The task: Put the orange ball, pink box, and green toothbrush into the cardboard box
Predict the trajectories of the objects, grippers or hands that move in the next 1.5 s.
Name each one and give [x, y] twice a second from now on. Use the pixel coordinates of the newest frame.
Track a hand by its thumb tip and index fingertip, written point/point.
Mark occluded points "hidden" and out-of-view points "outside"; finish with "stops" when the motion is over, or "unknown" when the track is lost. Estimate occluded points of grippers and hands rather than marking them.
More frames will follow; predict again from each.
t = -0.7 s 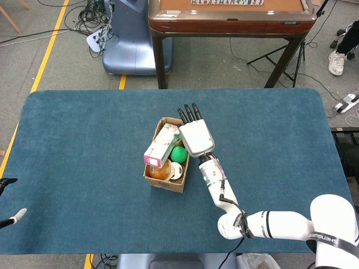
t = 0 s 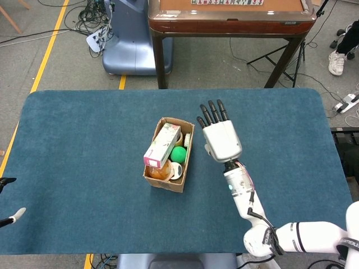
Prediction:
left robot hand: [25, 209]/[15, 179] [30, 208]/[22, 179] [37, 207]/[31, 179] [40, 206]/[35, 178]
right robot hand: [206, 146]/[199, 118] [257, 159]/[255, 131] [284, 178]/[283, 151] [295, 186]/[295, 159]

